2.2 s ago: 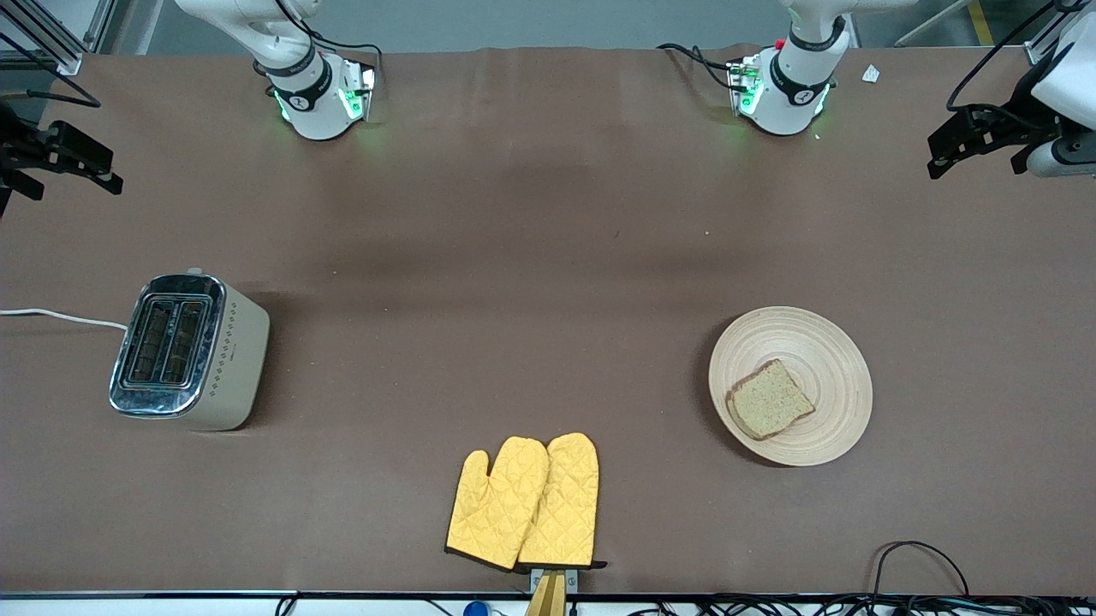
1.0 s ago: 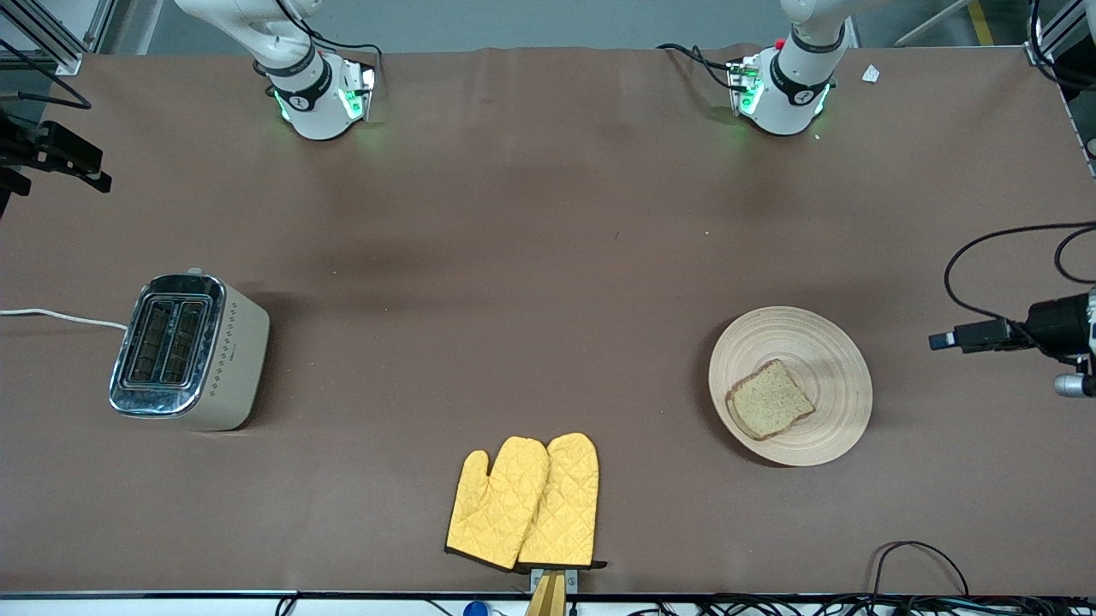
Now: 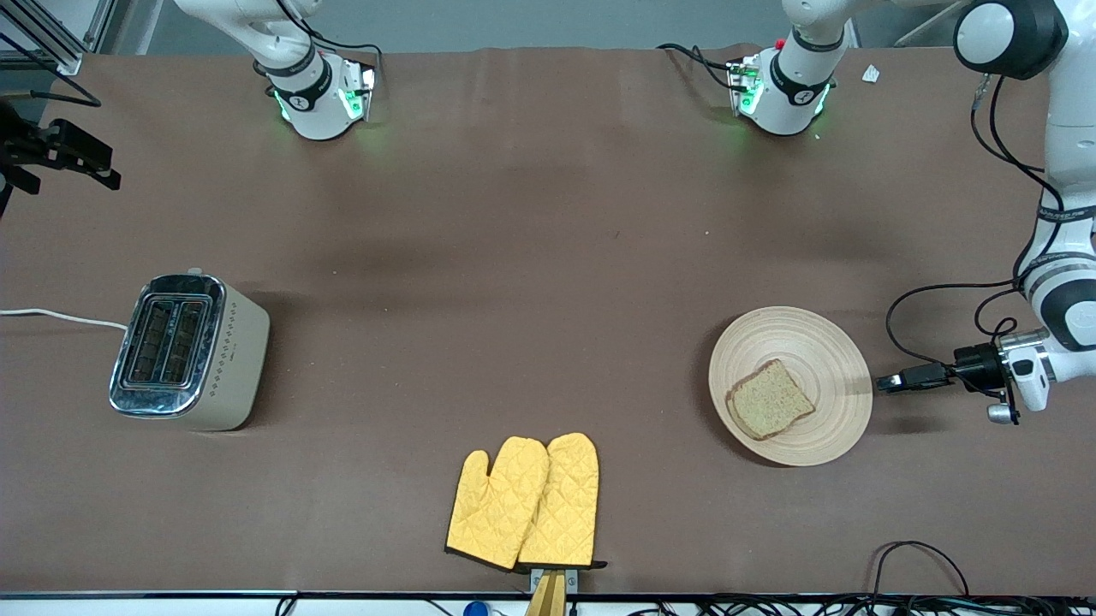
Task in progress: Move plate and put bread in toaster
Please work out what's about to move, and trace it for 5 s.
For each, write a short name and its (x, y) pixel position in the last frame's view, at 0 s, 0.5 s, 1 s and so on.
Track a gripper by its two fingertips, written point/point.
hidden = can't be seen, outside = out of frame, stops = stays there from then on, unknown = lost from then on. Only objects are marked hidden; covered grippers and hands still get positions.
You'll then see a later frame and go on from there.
round wooden plate: (791, 385) (757, 385) (723, 385) (689, 385) (553, 358) (499, 351) stops
slice of bread: (771, 399) (734, 398) (698, 396) (661, 395) (525, 368) (474, 360) stops
robot's left gripper: (878, 386)/(885, 389) (852, 389)/(856, 391) (836, 398)/(837, 398) (760, 399)/(761, 401) (616, 372)/(617, 374) (557, 364)/(560, 365) (554, 370)/(566, 375) (703, 428)/(723, 424) (843, 384)/(880, 382) (931, 264)/(999, 263) (956, 190)/(1032, 187)
robot's right gripper: (43, 188)/(117, 184) (47, 188)/(120, 183) (47, 188)/(121, 183) (74, 192)/(142, 184) (183, 245)/(238, 230) (275, 296)/(327, 284) (322, 339)/(370, 330) (375, 362)/(421, 354) (405, 359)/(436, 355) (413, 360)/(438, 357) (416, 364)/(441, 363)

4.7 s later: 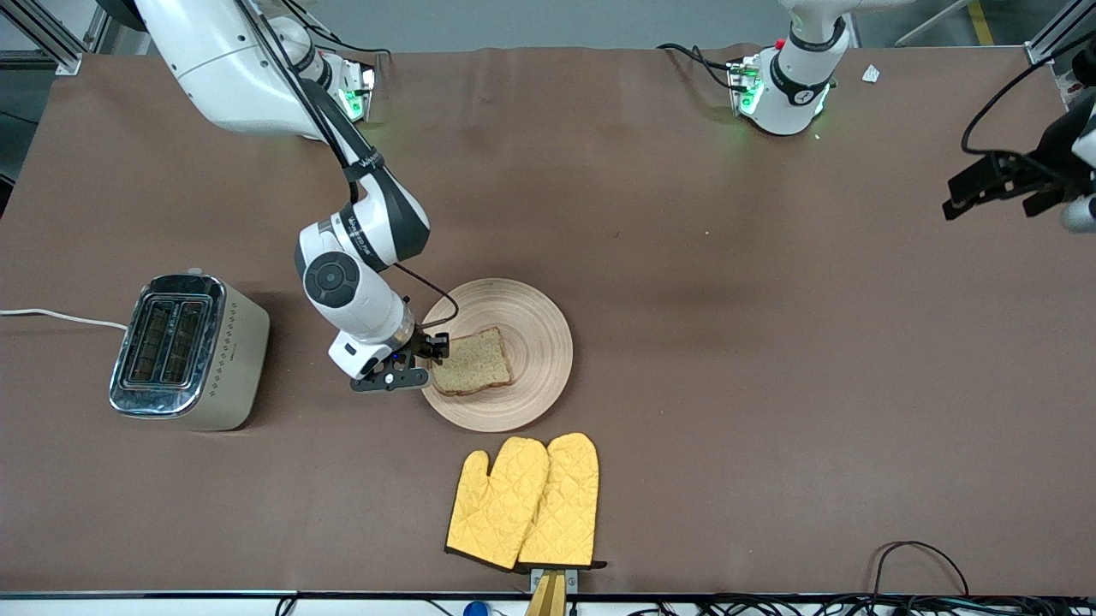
slice of bread: (469, 363) (469, 363) (471, 363) (472, 363) (473, 363) (456, 359) (395, 339) (331, 325) (269, 313) (189, 318) (148, 325)
robot's left gripper: (949, 213)/(1023, 211) (950, 192)/(1024, 189) (929, 196)/(1002, 194) (929, 200)/(1002, 198) (927, 204)/(999, 202) (938, 205)/(1010, 202) stops
robot's right gripper: (414, 363)/(439, 360) (421, 361)/(447, 360) (423, 361)/(448, 360) (432, 361)/(439, 360) (435, 361)/(436, 361) (426, 356)/(427, 356) (376, 322)/(377, 322) (299, 301)/(300, 301) (241, 277)/(242, 278) (129, 276)/(131, 277) (110, 291)/(111, 292)

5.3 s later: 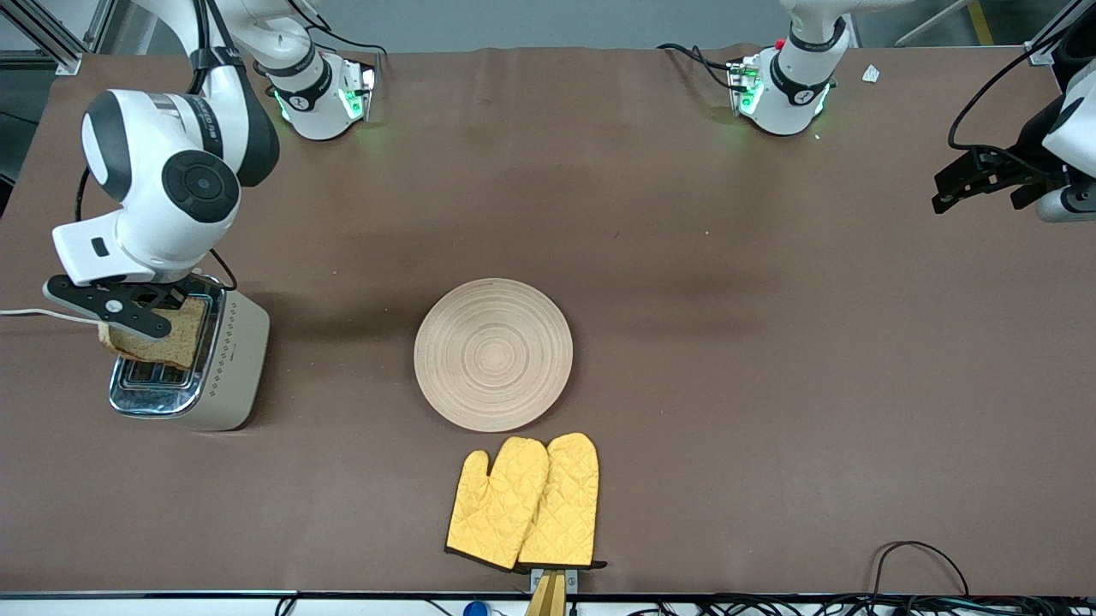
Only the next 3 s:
robot's right gripper: (115, 299)/(116, 300) (107, 306)/(109, 307) (109, 305)/(110, 305) (114, 305)/(115, 306) (145, 323)/(146, 324) (157, 319)/(190, 331) (154, 297)/(217, 313)

